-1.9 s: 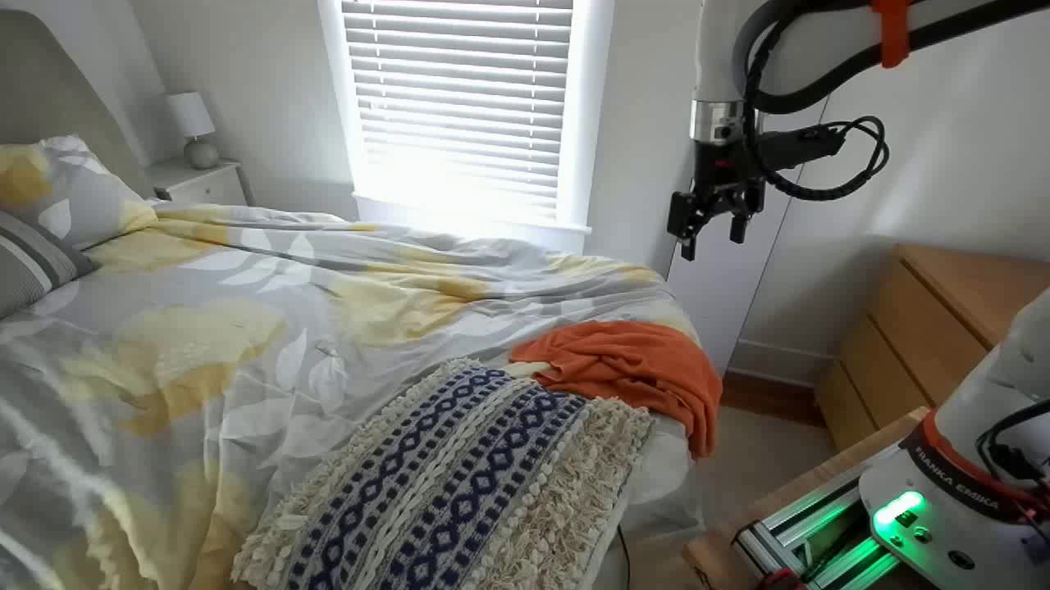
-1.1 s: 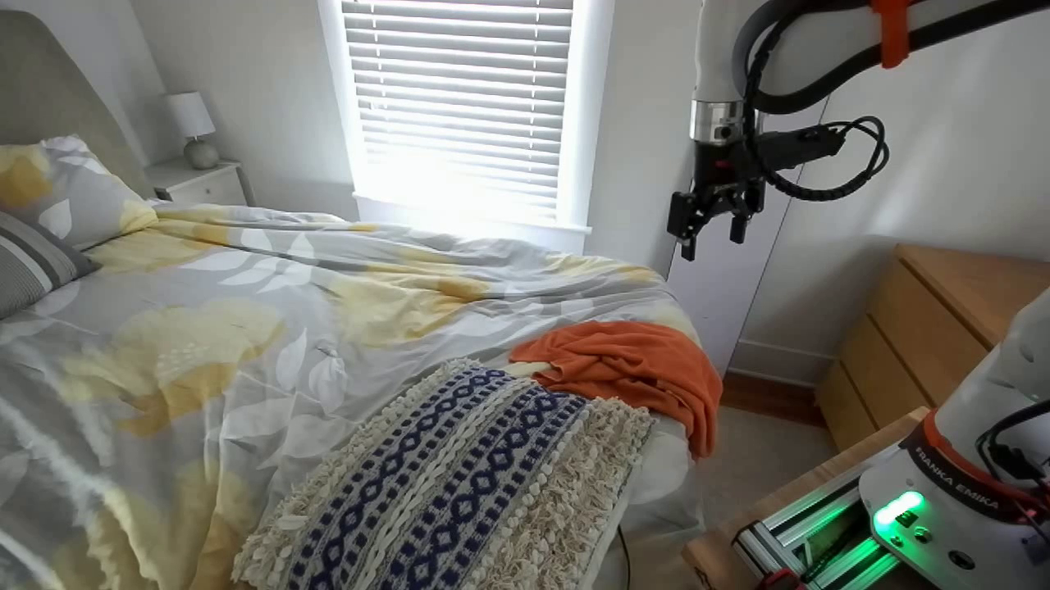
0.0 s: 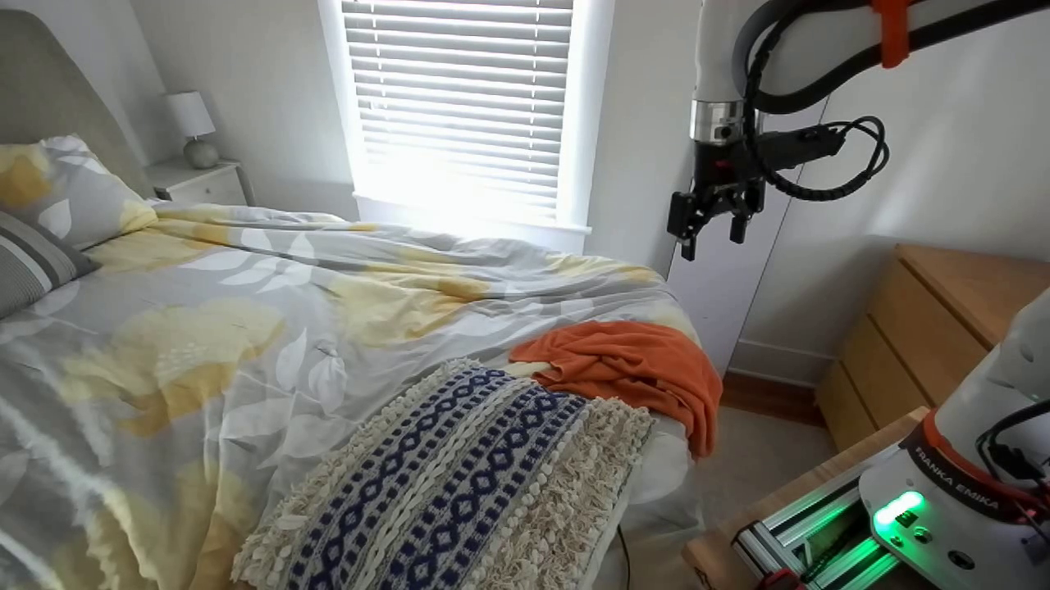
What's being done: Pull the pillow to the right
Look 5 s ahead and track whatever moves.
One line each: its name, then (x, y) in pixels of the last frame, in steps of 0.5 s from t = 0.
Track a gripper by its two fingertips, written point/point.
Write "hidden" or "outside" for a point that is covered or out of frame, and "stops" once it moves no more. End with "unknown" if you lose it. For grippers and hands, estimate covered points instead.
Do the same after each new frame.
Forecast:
gripper: (735, 241)/(691, 258) (735, 242)/(690, 258) (712, 292)/(671, 305) (687, 341)/(655, 345) (682, 349)/(652, 352) (670, 344)/(640, 344) (680, 369)/(647, 364) (687, 403)/(653, 391) (682, 429)/(651, 408) (670, 432)/(643, 410) (664, 428)/(642, 407)

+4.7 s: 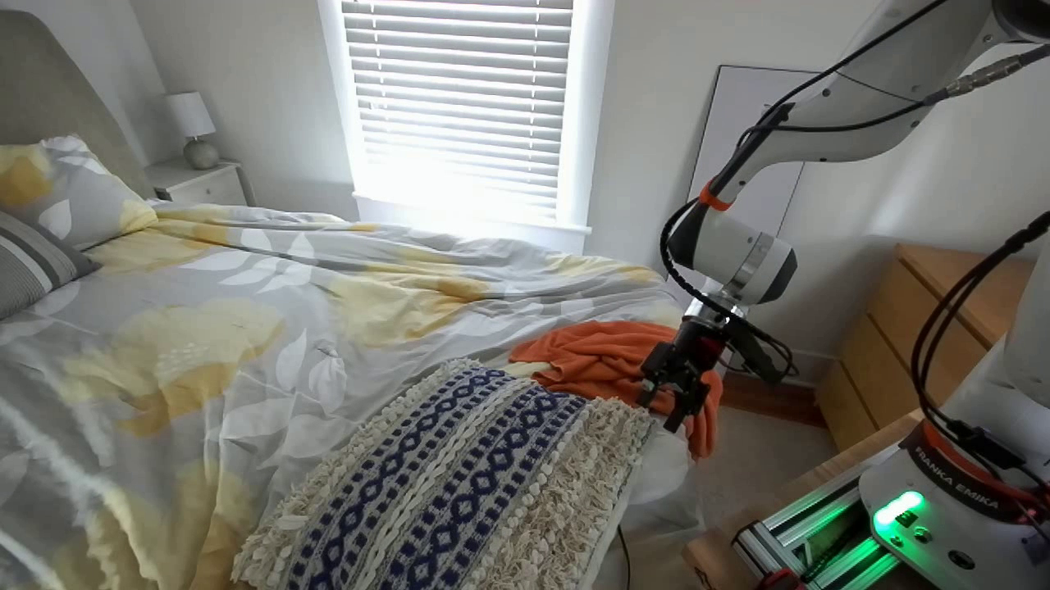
blue and cream patterned pillow: (454, 492) (454, 492) (454, 492) (451, 490) (440, 482) (434, 475) (431, 453) (426, 416) (450, 375) (477, 344) (492, 325)
gripper: (669, 431)/(643, 409) (660, 427)/(641, 406) (654, 441)/(636, 418) (623, 432)/(618, 420) (584, 380)/(583, 376) (559, 341)/(558, 337) (558, 340)/(557, 336) (497, 257)/(496, 253) (486, 222)/(485, 218) (519, 214)/(518, 211) (519, 213)/(518, 210)

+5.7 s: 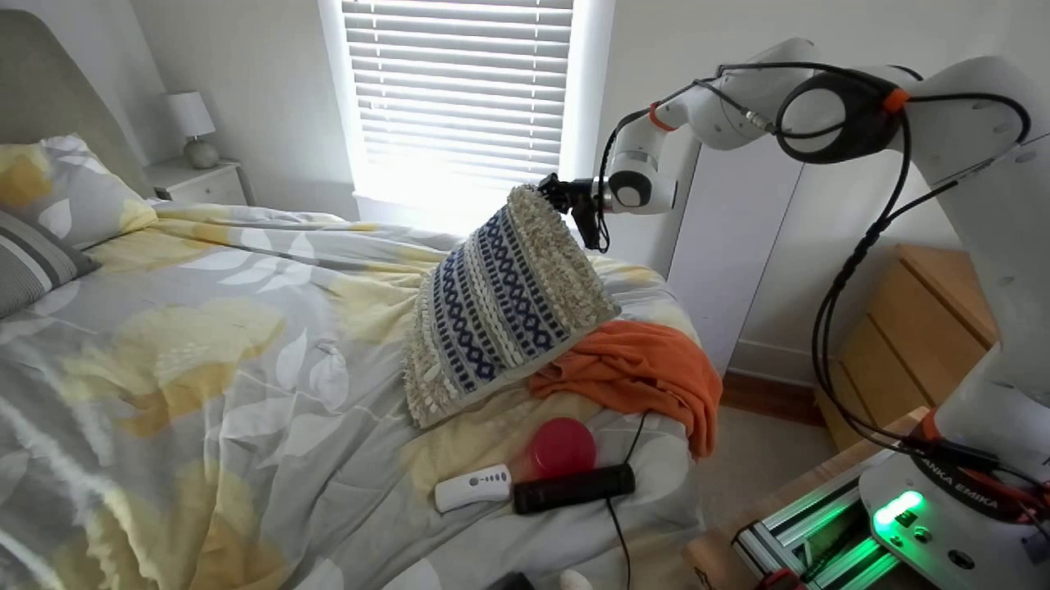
blue and cream patterned pillow: (504, 305) (536, 272) (560, 272) (571, 274) stops
gripper: (528, 197)/(526, 194) (572, 177)/(570, 174) (614, 192)/(612, 190) (628, 207)/(625, 205) (646, 213)/(643, 211) (656, 216)/(650, 214) (667, 210)/(645, 204) (663, 214)/(636, 208) (680, 191)/(653, 188) (712, 195)/(683, 192) (735, 211)/(707, 207)

